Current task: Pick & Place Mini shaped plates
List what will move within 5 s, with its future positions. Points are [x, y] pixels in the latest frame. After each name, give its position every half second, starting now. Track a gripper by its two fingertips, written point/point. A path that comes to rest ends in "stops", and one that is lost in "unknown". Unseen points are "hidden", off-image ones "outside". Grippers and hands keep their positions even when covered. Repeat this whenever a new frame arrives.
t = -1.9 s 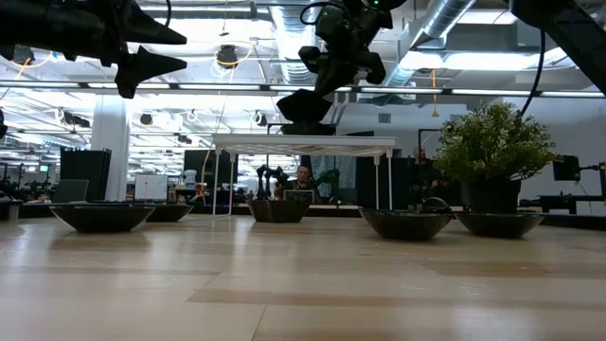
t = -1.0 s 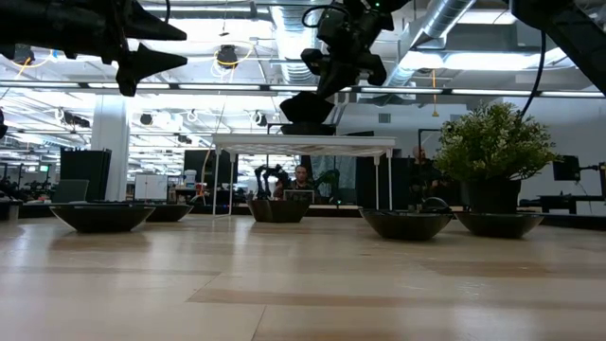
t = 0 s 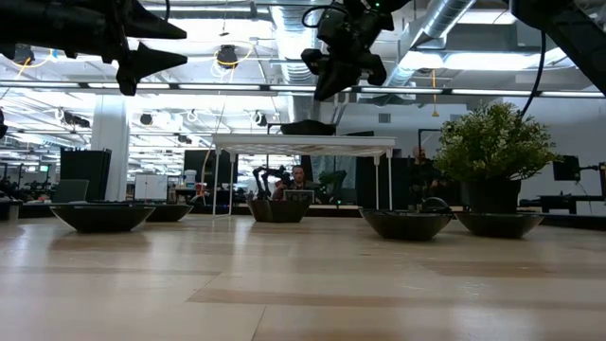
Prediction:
robot's right gripper: [317, 101]/[314, 100] [312, 98]/[312, 98] [306, 87]/[306, 87] [296, 65]/[296, 65] [306, 80]/[306, 81] [314, 101]/[315, 101] [349, 160]/[349, 160] [344, 158]/[344, 158] [329, 166]/[329, 166] [290, 150]/[293, 152] [285, 144]/[296, 151]

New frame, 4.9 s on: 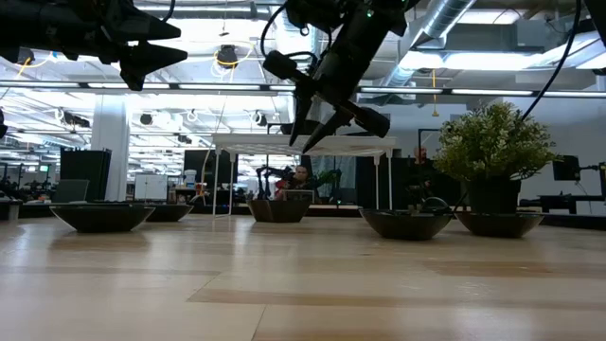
black faceted mini bowl: [278, 210] [278, 210] [278, 210] [278, 210] [278, 210] [278, 210] [281, 209] [279, 210] [269, 209] [254, 209] [234, 162]
robot's right gripper: [286, 146]/[296, 152] [277, 159]/[289, 167] [271, 159]/[282, 168] [275, 169]/[285, 178] [267, 185]/[276, 194] [279, 192]/[289, 200] [277, 205]/[286, 214] [277, 203]/[286, 211] [283, 208]/[283, 208] [276, 211]/[276, 211] [256, 165]/[257, 165]

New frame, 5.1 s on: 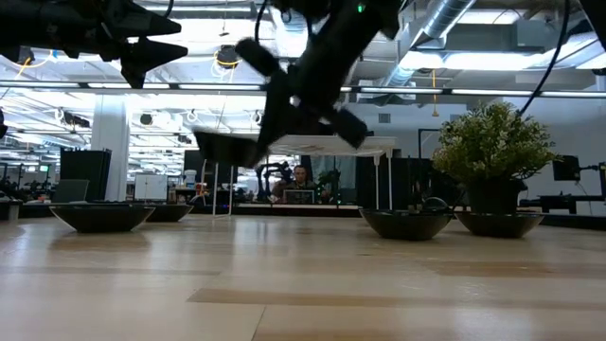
black faceted mini bowl: [230, 150] [258, 89] [289, 60] [308, 61] [309, 79] [301, 99] [304, 108] [307, 114] [307, 122] stops
robot's right gripper: [254, 148]/[254, 148] [272, 81]/[272, 81] [309, 54]/[309, 54] [320, 60]/[320, 60] [322, 75]/[322, 75] [308, 99]/[308, 99] [315, 108]/[315, 108] [319, 112]/[319, 112] [319, 112]/[320, 113] [309, 101]/[312, 105] [291, 57]/[294, 62]

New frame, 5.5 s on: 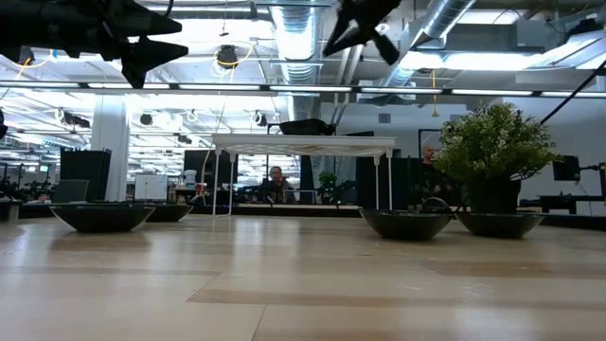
robot's left gripper: [185, 85]/[179, 69] [186, 80]/[180, 63] [186, 77]/[180, 60] [186, 63]/[179, 44] [204, 121]/[206, 105] [219, 136]/[225, 123] [196, 158]/[206, 147] [188, 166]/[199, 155] [186, 173]/[200, 161] [173, 197]/[189, 188] [142, 209]/[161, 204]
robot's right gripper: [321, 51]/[322, 52] [344, 30]/[345, 31] [357, 48]/[357, 48] [367, 53]/[368, 53] [383, 46]/[383, 46] [388, 45]/[388, 45] [403, 35]/[403, 35] [438, 22]/[438, 22] [473, 51]/[473, 52] [475, 56]/[475, 56] [478, 66]/[478, 66]

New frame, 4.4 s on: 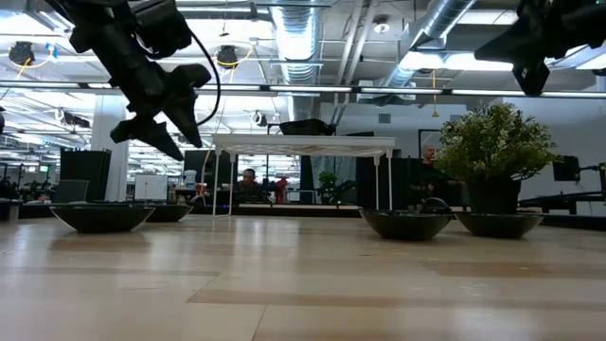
robot's left gripper: [181, 192]/[197, 182] [144, 208]/[163, 202] [118, 231]/[141, 227] [128, 228]/[150, 223] [133, 227]/[155, 221] [132, 228]/[155, 222] [133, 239]/[156, 231] [133, 253]/[157, 246] [135, 252]/[159, 245] [138, 251]/[148, 248] [150, 238]/[151, 238]

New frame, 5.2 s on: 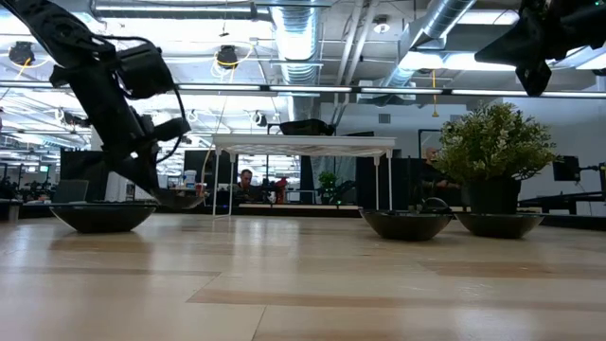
black rounded mini dish: [180, 198] [199, 162] [218, 125] [241, 74] [241, 68] [248, 89] [253, 110] [256, 129] stops
robot's left gripper: [155, 228]/[155, 227] [166, 210]/[167, 210] [195, 173]/[196, 172] [221, 123]/[221, 123] [223, 110]/[223, 110] [234, 116]/[235, 115] [235, 141]/[235, 140] [236, 158]/[236, 158] [237, 160]/[237, 160] [235, 161]/[237, 160] [231, 163]/[237, 159]

